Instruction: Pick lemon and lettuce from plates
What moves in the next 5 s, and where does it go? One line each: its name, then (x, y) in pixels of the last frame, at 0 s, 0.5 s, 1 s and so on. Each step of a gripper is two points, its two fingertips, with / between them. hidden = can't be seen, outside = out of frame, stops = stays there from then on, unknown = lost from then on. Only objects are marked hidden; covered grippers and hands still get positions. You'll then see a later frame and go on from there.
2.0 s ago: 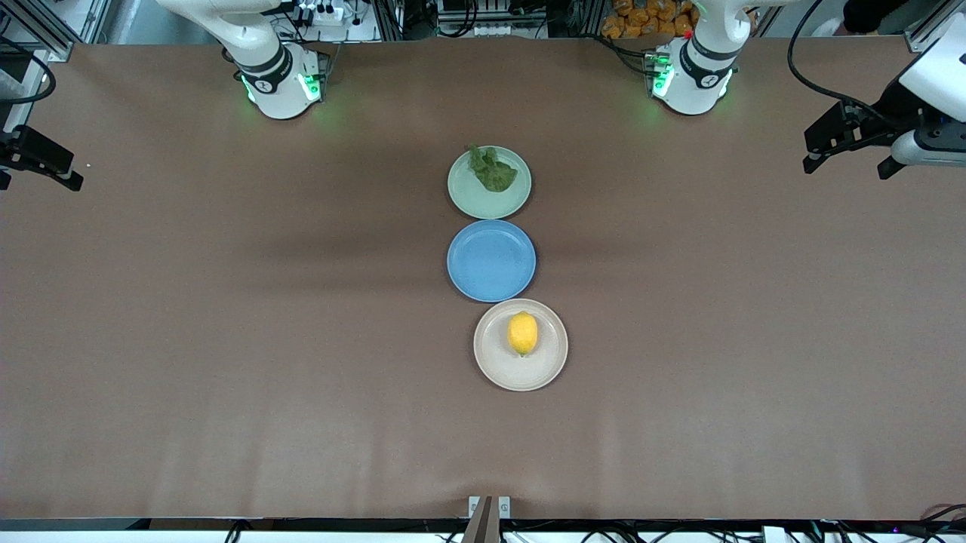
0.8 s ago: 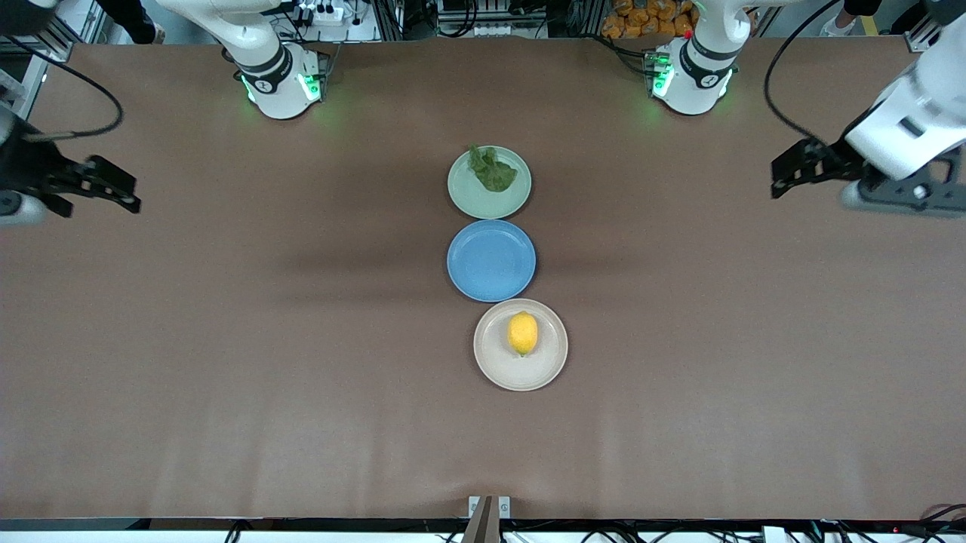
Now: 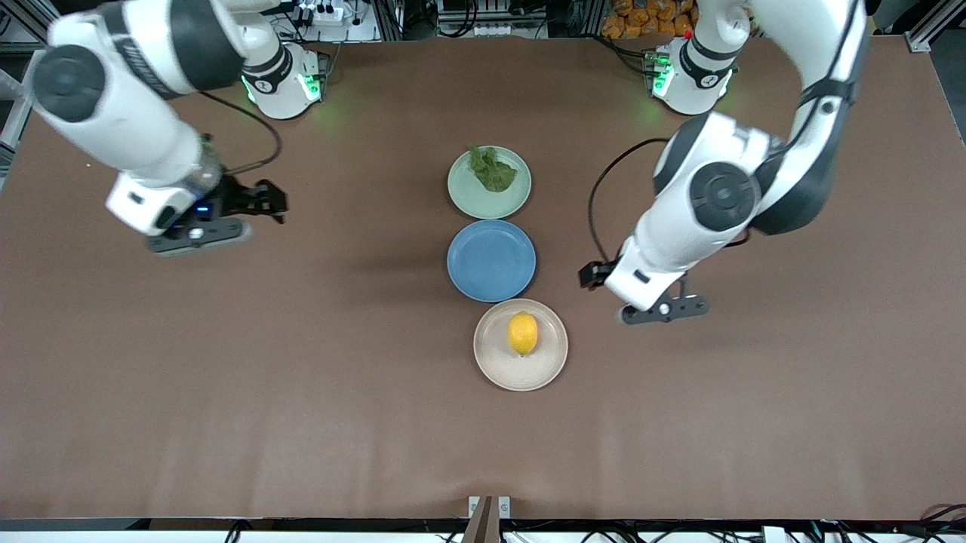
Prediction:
yellow lemon: (522, 333) (522, 333) (522, 333) (522, 333) (522, 333) (522, 337) (522, 341) (552, 342) (601, 332) (656, 333) (718, 334)
green lettuce leaf: (492, 169) (492, 169) (492, 169) (492, 169) (492, 169) (491, 170) (491, 172) (490, 172) (495, 171) (500, 176) (472, 200)
robot's left gripper: (592, 285)/(640, 279) (547, 321)/(588, 307) (515, 338)/(553, 326) (504, 336)/(542, 326) (502, 335)/(539, 326) (507, 339)/(533, 334) (510, 345)/(537, 339) (536, 342)/(565, 333) (584, 329)/(613, 319) (637, 329)/(667, 322) (706, 331)/(737, 328)
robot's right gripper: (224, 230)/(277, 219) (329, 210)/(376, 195) (398, 188)/(440, 168) (452, 177)/(489, 161) (469, 171)/(504, 156) (474, 179)/(506, 165) (472, 183)/(501, 169) (475, 181)/(499, 169) (489, 176)/(492, 174) (498, 176)/(499, 175) (474, 191)/(476, 190)

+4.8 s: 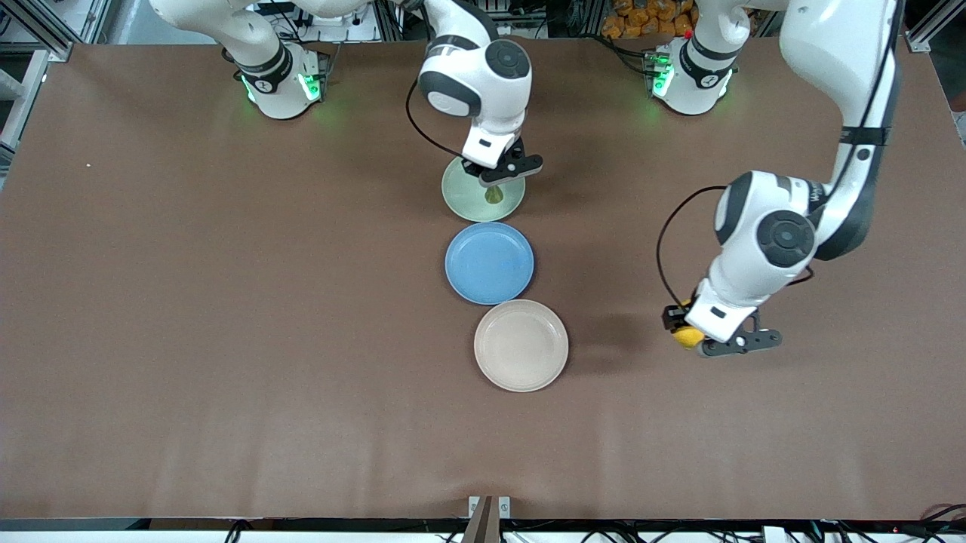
yellow lemon: (690, 333) (751, 335) (737, 337) (729, 334) stops
green lettuce leaf: (494, 183) (444, 221) (342, 255) (247, 287) (220, 306) (226, 310) (238, 307) (247, 305) stops
robot's left gripper: (674, 329)/(705, 324) (736, 335)/(768, 332) (723, 341)/(752, 338) (713, 338)/(742, 336) (706, 339)/(748, 337) (695, 317)/(739, 314) (705, 270)/(752, 265) (732, 268)/(783, 263) (760, 243)/(818, 237) (779, 193)/(843, 190) (795, 176)/(862, 172)
robot's right gripper: (488, 180)/(489, 180) (438, 215)/(440, 215) (343, 261)/(345, 260) (242, 291)/(244, 291) (208, 310)/(210, 310) (221, 313)/(223, 313) (226, 307)/(235, 306) (194, 309)/(234, 307) (146, 297)/(195, 296) (102, 265)/(158, 264) (63, 226)/(124, 224)

